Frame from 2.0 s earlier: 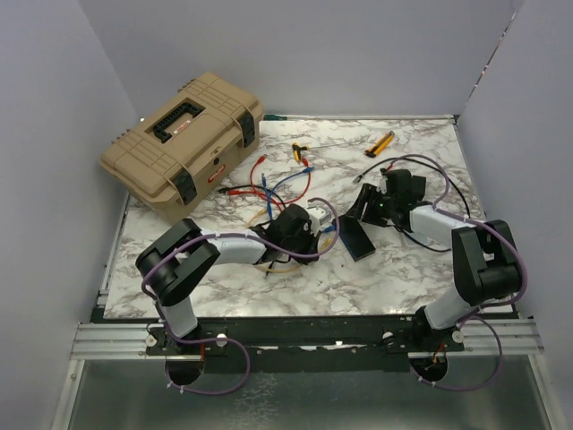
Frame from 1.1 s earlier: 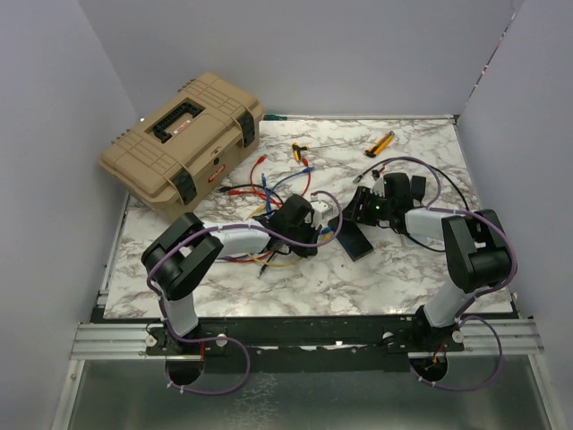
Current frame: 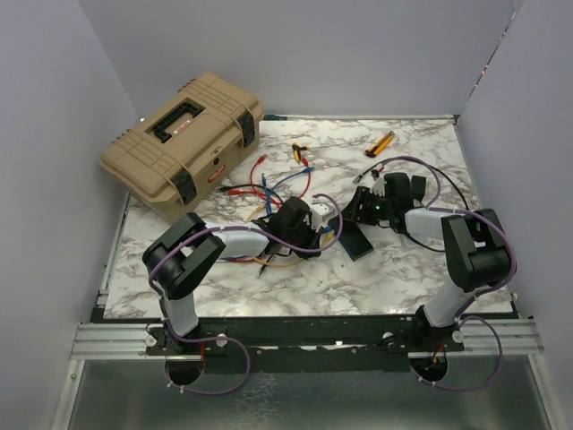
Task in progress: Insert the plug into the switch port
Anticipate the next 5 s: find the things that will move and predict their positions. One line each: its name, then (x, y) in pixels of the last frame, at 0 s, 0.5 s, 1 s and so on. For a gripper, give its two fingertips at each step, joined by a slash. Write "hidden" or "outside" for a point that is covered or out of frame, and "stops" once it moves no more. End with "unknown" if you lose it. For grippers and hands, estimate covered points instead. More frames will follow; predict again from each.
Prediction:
black network switch: (352, 237) (344, 235) (334, 232) (332, 231) (332, 231) (332, 231) (332, 231) (332, 231) (331, 232) (328, 233) (324, 236)
blue ethernet cable: (288, 199) (292, 191) (297, 181) (297, 179) (297, 179) (297, 179) (297, 179) (297, 179) (297, 179) (295, 182) (291, 188)
yellow ethernet cable: (278, 243) (275, 239) (271, 236) (271, 236) (271, 236) (271, 236) (269, 236) (264, 235) (261, 236) (259, 237) (257, 241)
blue ethernet cable: (250, 231) (248, 231) (246, 230) (246, 230) (246, 230) (246, 230) (246, 230) (246, 230) (246, 230) (244, 232) (238, 235)
robot's left gripper: (320, 253)/(320, 253) (313, 241)/(313, 241) (308, 237)/(309, 237) (291, 234)/(304, 241) (292, 227)/(305, 232) (301, 223)/(308, 225) (302, 224)/(303, 224) (289, 223)/(289, 223) (280, 225)/(280, 226) (279, 226)/(279, 226) (291, 232)/(291, 233)
robot's right gripper: (339, 216)/(349, 218) (337, 216)/(346, 218) (338, 216)/(349, 218) (342, 215)/(357, 218) (343, 214)/(357, 218) (343, 213)/(359, 217) (338, 213)/(361, 218) (323, 229)/(352, 231) (317, 245)/(347, 246) (325, 248)/(345, 245) (323, 254)/(341, 246)

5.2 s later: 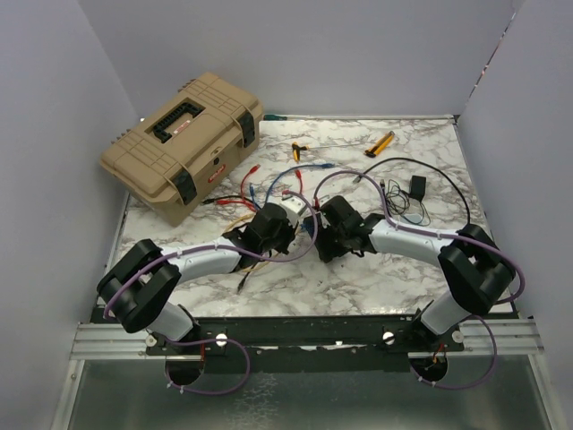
black network switch: (322, 237) (321, 239) (327, 234) (336, 225) stops
robot's left gripper: (293, 236)/(294, 236) (293, 243)/(293, 243) (290, 245)/(290, 245) (293, 244)/(293, 244) (302, 236)/(302, 237) (306, 234)/(307, 234) (307, 231)/(308, 231) stops
robot's right gripper: (323, 256)/(339, 246) (319, 256)/(335, 244) (326, 255)/(352, 241) (337, 236)/(365, 228) (336, 208)/(353, 208) (327, 210)/(339, 210) (322, 210)/(332, 208) stops

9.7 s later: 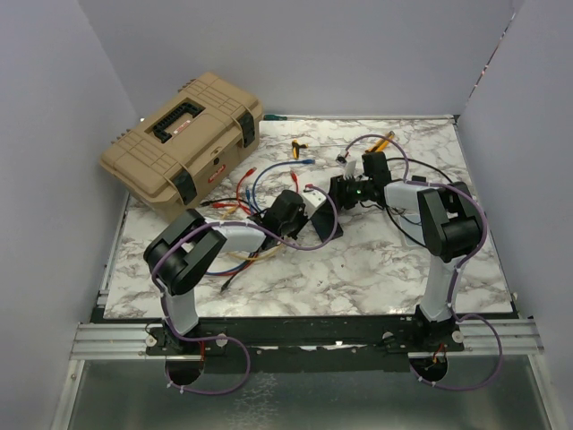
yellow ethernet cable: (257, 236) (259, 237) (260, 238) (262, 238) (262, 238) (263, 239) (265, 240) (264, 243) stops
robot's left gripper: (302, 221)/(302, 222) (306, 224)/(307, 224) (307, 227)/(308, 227) (308, 226)/(309, 226) (308, 227)/(309, 227) (310, 226)/(310, 226) (311, 226)/(311, 226) (311, 225)/(312, 226) (310, 214)/(321, 221) (303, 228)/(310, 231) (301, 237)/(305, 240)

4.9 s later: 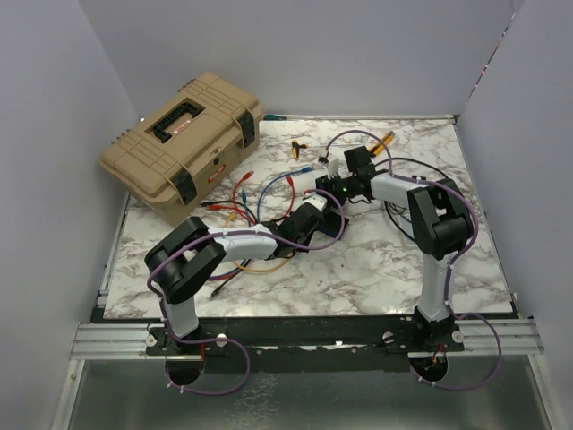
black network switch: (329, 222) (329, 222) (332, 220) (339, 221) (347, 222) stops
yellow ethernet cable: (264, 246) (265, 248) (265, 245) (267, 242) (269, 240) stops
blue ethernet cable: (231, 247) (231, 247) (231, 247) (229, 248) (228, 248) (228, 248) (228, 248) (228, 248) (228, 248) (226, 236) (231, 180)
robot's left gripper: (301, 237)/(305, 240) (302, 236)/(302, 236) (304, 230)/(304, 230) (308, 225)/(308, 225) (321, 224)/(322, 224) (310, 203)/(326, 211) (252, 206)/(277, 208) (239, 208)/(250, 206) (242, 203)/(245, 202) (234, 174)/(234, 174) (208, 95)/(209, 95)
robot's right gripper: (310, 214)/(318, 209) (310, 214)/(318, 210) (313, 211)/(320, 207) (313, 209)/(320, 203) (336, 210)/(349, 209) (349, 200)/(372, 203) (350, 196)/(375, 201) stops

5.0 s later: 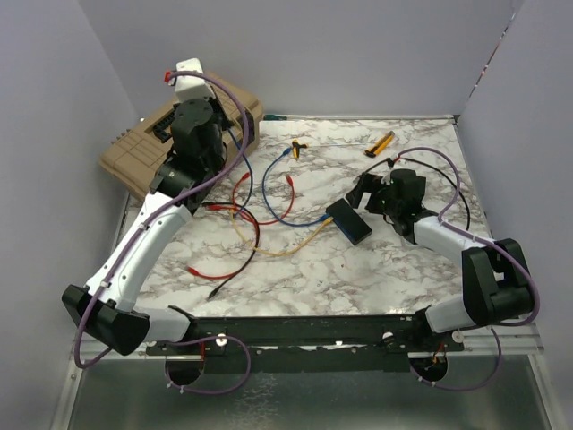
blue ethernet cable: (231, 179) (229, 157) (237, 192) (245, 228) (250, 245) (253, 245) (256, 245) (257, 245) (256, 245) (255, 248) (254, 250)
robot's left gripper: (209, 96)/(209, 96) (237, 89)/(238, 89) (277, 170)/(278, 170) (293, 205)/(294, 205) (294, 221)/(294, 221) (300, 219)/(300, 219) (305, 223)/(305, 224) (304, 224)/(304, 224) (299, 213)/(309, 230) (307, 210)/(317, 230) (317, 221)/(321, 237)
robot's right gripper: (348, 195)/(373, 200) (346, 196)/(370, 200) (337, 197)/(359, 197) (329, 204)/(345, 198) (324, 211)/(332, 205) (319, 217)/(322, 211) (317, 218)/(319, 213) (316, 217)/(316, 216) (316, 218)/(316, 218) (323, 223)/(323, 222) (324, 225)/(324, 224)

